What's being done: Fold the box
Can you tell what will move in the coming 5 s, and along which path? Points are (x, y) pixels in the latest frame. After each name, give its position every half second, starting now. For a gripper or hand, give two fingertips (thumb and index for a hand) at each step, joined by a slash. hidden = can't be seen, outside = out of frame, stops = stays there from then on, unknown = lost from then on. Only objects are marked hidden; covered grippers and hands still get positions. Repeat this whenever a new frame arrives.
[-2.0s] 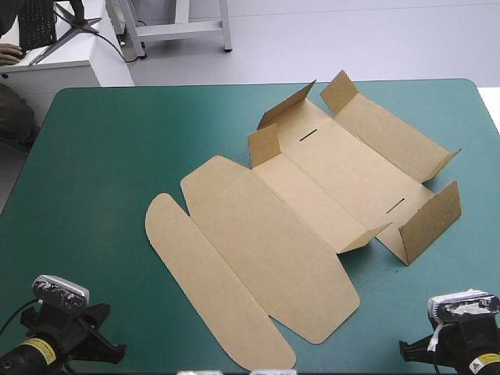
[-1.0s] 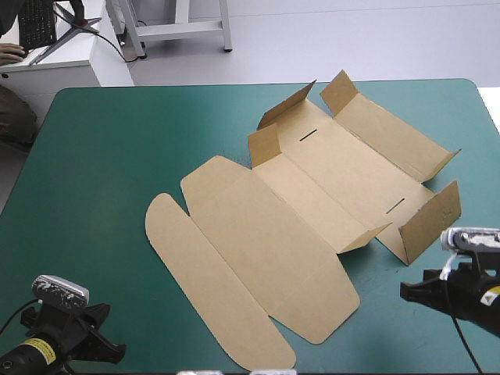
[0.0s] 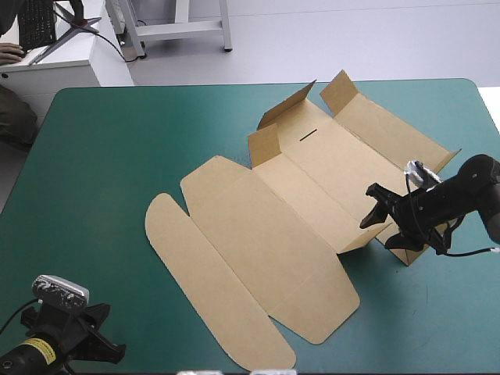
brown cardboard box: (303, 220) (303, 220) (303, 221) (305, 225) (305, 226) (305, 226) (305, 226) (304, 225) (307, 211) (297, 208) (271, 224)
right gripper: (385, 246)/(360, 227) (384, 249)/(362, 227) (375, 241)/(374, 238) (380, 242)/(377, 238) (387, 243)/(374, 232) (387, 239)/(372, 225) (379, 241)/(365, 230) (378, 225)/(372, 219) (371, 185)/(369, 183) (343, 156)/(341, 155) (300, 152)/(298, 153)

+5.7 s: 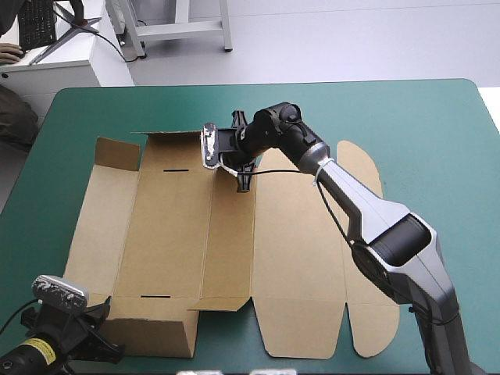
left gripper: (102, 309)/(109, 311) (100, 307)/(106, 310) (98, 306)/(104, 309) (98, 306)/(104, 309) (108, 278)/(113, 281) (109, 230)/(114, 234) (73, 151)/(74, 157) outside (30, 196)/(36, 205) (54, 224)/(62, 236) (77, 229)/(85, 238)
right gripper: (236, 146)/(236, 152) (241, 144)/(240, 160) (307, 115)/(313, 110) (380, 141)/(390, 129) (406, 173)/(415, 160) (416, 196)/(425, 184) (414, 192)/(424, 180) (413, 188)/(422, 175) stops

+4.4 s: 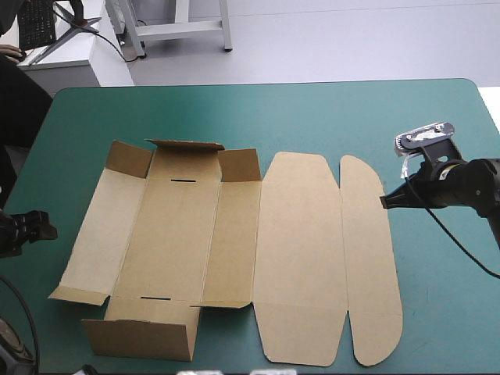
brown cardboard box: (236, 253) (236, 253) (236, 253) (237, 253) (237, 253) (237, 252) (243, 248) (256, 245) (268, 247) (280, 250) (291, 254)
left gripper: (48, 223)/(57, 235) (71, 228)/(79, 237) (94, 233)/(102, 239) (112, 237)/(119, 242) (111, 240)/(117, 245) (109, 240)/(113, 245) (125, 202)/(129, 206) (174, 158)/(178, 162) (211, 148)/(214, 153) (235, 154)/(236, 160) (258, 160)/(258, 167)
hand on the right: outside outside outside (74, 35)/(80, 46) (96, 12)/(103, 23) outside outside outside outside outside outside

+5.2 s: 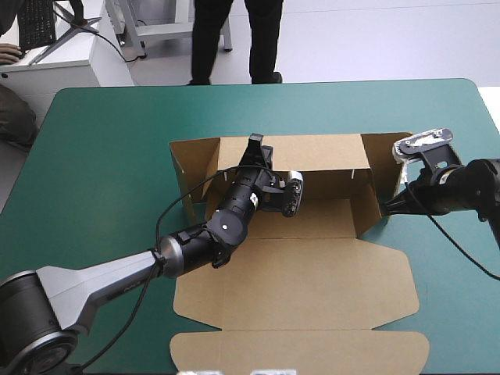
right gripper: (410, 193)/(420, 180) (416, 191)/(423, 174) (421, 194)/(417, 166) (420, 154)/(416, 124) (392, 116)/(389, 90) (383, 116)/(382, 93) (382, 131)/(382, 110) (378, 164)/(377, 144) (375, 197)/(371, 178) (373, 195)/(372, 176) (368, 196)/(369, 176)
hand on the left: (16, 47)/(22, 52) (16, 46)/(21, 50) (16, 46)/(21, 51) (16, 46)/(21, 52) (16, 46)/(21, 52) (16, 46)/(21, 52) (16, 46)/(21, 52) (16, 47)/(21, 52) (16, 48)/(22, 53) (19, 34)/(28, 33) (22, 18)/(34, 11)

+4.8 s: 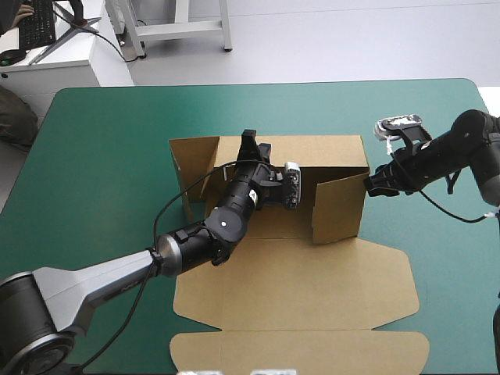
brown cardboard box: (291, 257) (286, 256) (287, 256) (286, 256) (284, 253) (276, 247) (269, 242) (275, 241) (273, 242) (268, 245) (270, 246)
left gripper: (265, 159)/(265, 166) (263, 158)/(263, 165) (264, 158)/(264, 165) (264, 158)/(264, 165) (261, 156)/(261, 163) (254, 151)/(255, 159) (247, 146)/(248, 154) (249, 144)/(251, 152) (252, 144)/(254, 152) (254, 145)/(258, 154) (266, 146)/(270, 156)
right gripper: (370, 195)/(371, 175) (364, 199)/(365, 178) (364, 204)/(366, 184) (362, 209)/(362, 189) (352, 203)/(353, 184) (337, 192)/(345, 178) (321, 176)/(338, 168) (316, 161)/(333, 154) (313, 156)/(329, 150) (311, 156)/(324, 151) (312, 156)/(323, 152)

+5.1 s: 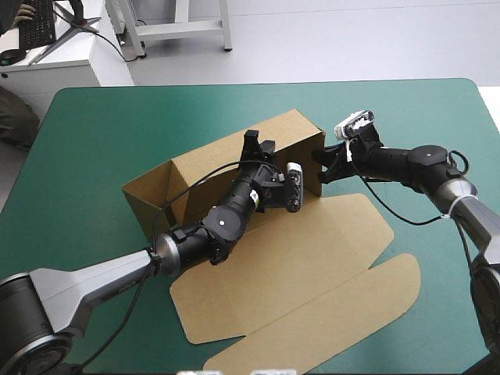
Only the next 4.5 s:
brown cardboard box: (270, 246) (281, 231) (291, 234) (297, 248) (297, 254) (296, 254) (291, 252) (291, 252) (294, 249) (297, 246)
left gripper: (269, 146)/(273, 156) (295, 151)/(302, 169) (217, 111)/(241, 148) (120, 117)/(141, 151) (67, 162)/(69, 175) (75, 171)/(75, 183) (81, 174)/(81, 185) (83, 175)/(82, 187) stops
right gripper: (312, 155)/(323, 152) (324, 138)/(335, 136) (333, 136)/(343, 133) (341, 148)/(348, 146) (345, 159)/(351, 159) (339, 160)/(346, 159) (344, 147)/(354, 145) (352, 145)/(367, 145) (350, 157)/(361, 156) (349, 168)/(356, 165)
hand on the right: outside outside outside outside outside outside (61, 87)/(72, 94) (42, 71)/(51, 93) outside outside

